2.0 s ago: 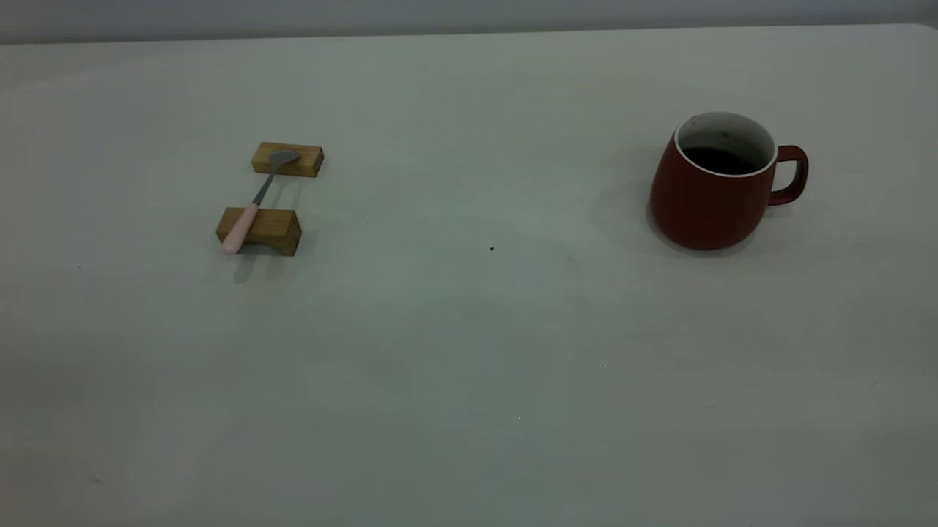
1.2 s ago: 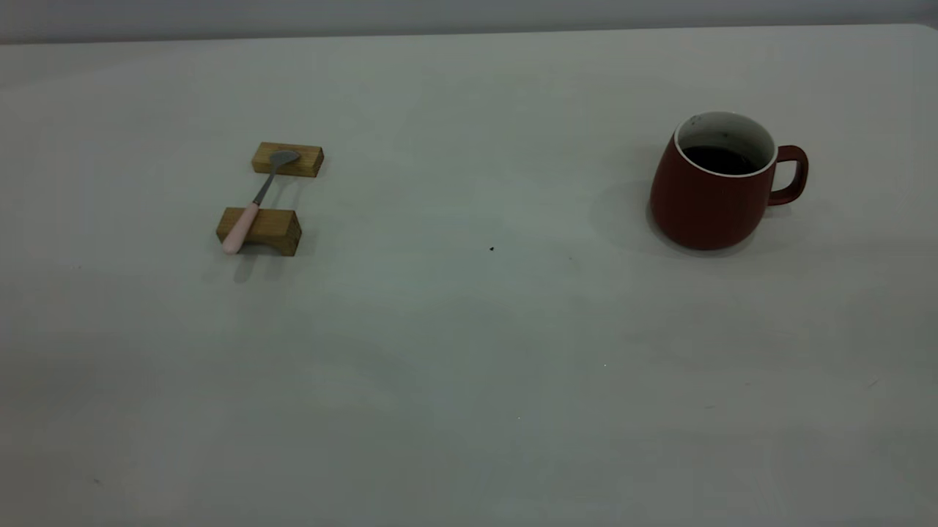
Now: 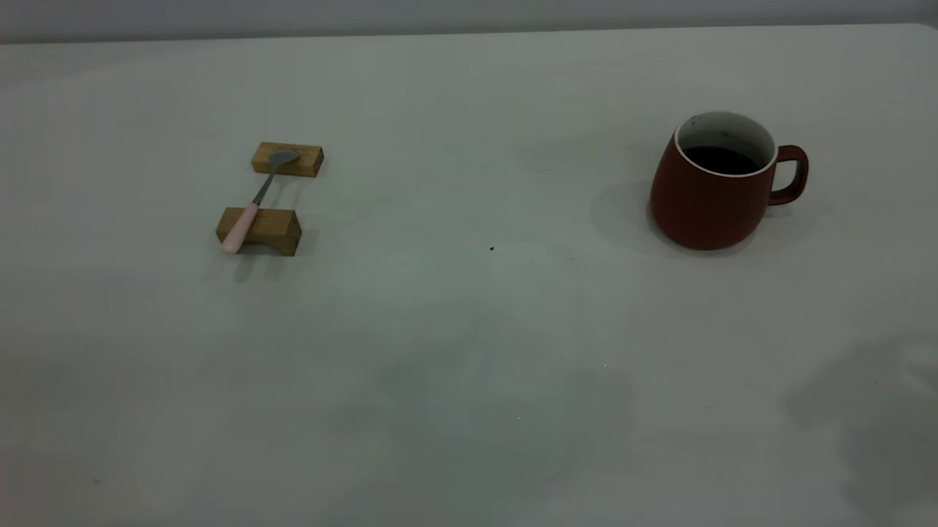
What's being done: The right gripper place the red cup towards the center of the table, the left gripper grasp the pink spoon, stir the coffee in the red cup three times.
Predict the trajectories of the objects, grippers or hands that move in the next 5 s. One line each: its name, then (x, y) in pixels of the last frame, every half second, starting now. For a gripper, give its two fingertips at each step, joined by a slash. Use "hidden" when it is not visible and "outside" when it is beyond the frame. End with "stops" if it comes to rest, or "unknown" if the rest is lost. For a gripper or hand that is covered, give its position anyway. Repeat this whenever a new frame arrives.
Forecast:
red cup with coffee: (720, 180) (720, 180) (720, 180) (720, 180) (684, 182) (640, 184) (595, 186) (547, 195) (510, 202) stops
robot's right gripper: outside (906, 153)/(930, 94) (851, 171)/(853, 118) (819, 183)/(814, 133) (777, 183)/(772, 143) (725, 183)/(724, 170) (649, 193)/(649, 179) (572, 206)/(573, 191) (563, 213)/(570, 183) (572, 129)/(604, 76) outside

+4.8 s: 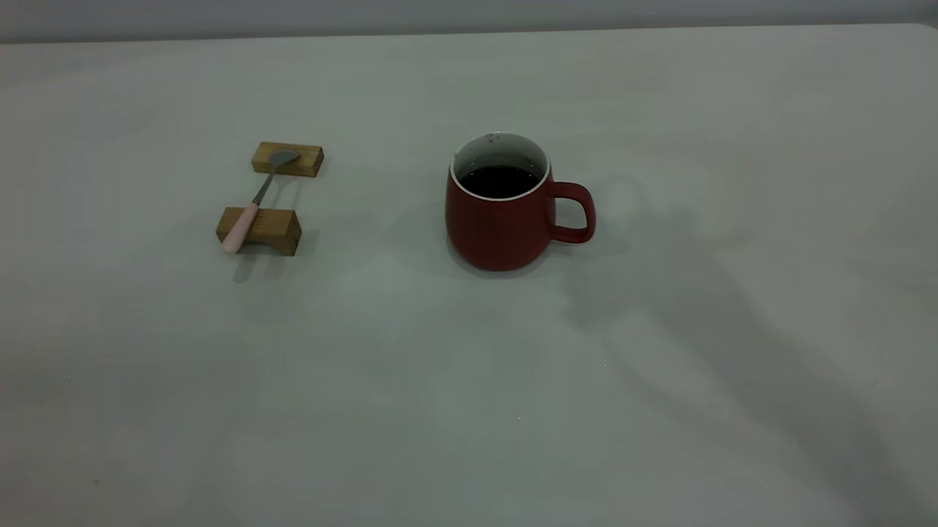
pink-handled spoon: (258, 202) (258, 202) (258, 202) (258, 202) (258, 202) (258, 202) (258, 202) (258, 202) (258, 202) (258, 202) (287, 175)
robot's left gripper: outside outside outside outside outside outside outside outside (72, 153)/(154, 153) (182, 223)/(251, 227) (215, 255)/(263, 258)

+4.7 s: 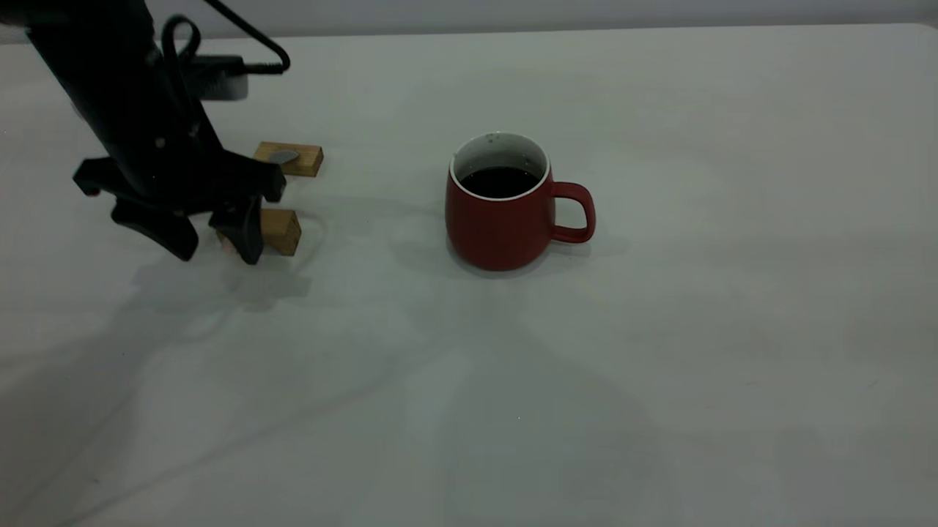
red cup with coffee: (510, 202) (510, 202) (510, 202) (510, 202) (510, 202) (510, 202) (510, 202) (510, 202) (510, 202) (503, 224) (501, 230)
pink-handled spoon: (258, 202) (310, 153) (362, 104) (437, 80) (493, 94) (505, 128) (522, 141) (512, 152) (510, 153) (486, 167) (480, 174)
robot's left gripper: (192, 250)/(257, 254) (238, 247)/(261, 248) (292, 177)/(310, 169) outside (524, 34)/(527, 23) (522, 94)/(523, 80) (549, 117)/(549, 106) (546, 112)/(547, 100) (530, 126)/(532, 112) (523, 145)/(525, 134) (553, 131)/(556, 120)

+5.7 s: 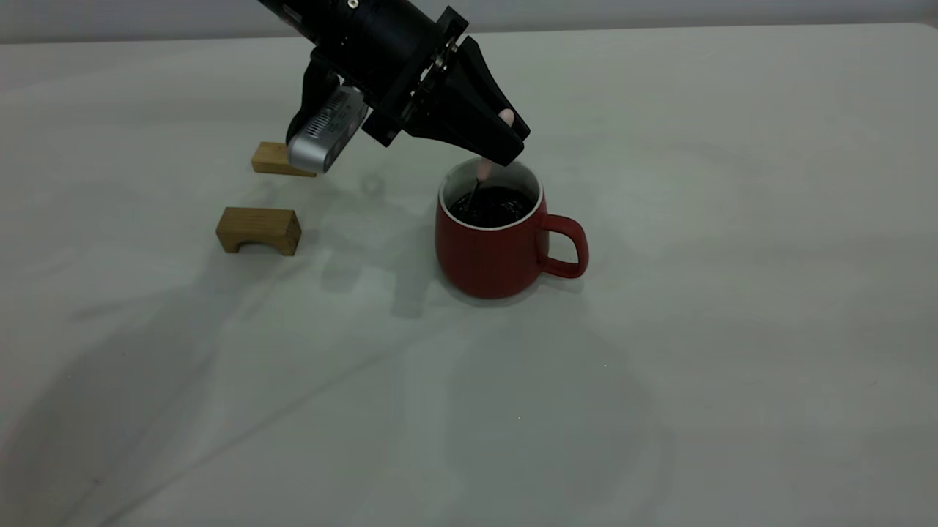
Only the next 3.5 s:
pink-handled spoon: (481, 180) (497, 177) (514, 179) stops
robot's left gripper: (516, 155)/(521, 144) (495, 151)/(515, 118) outside outside outside outside outside outside

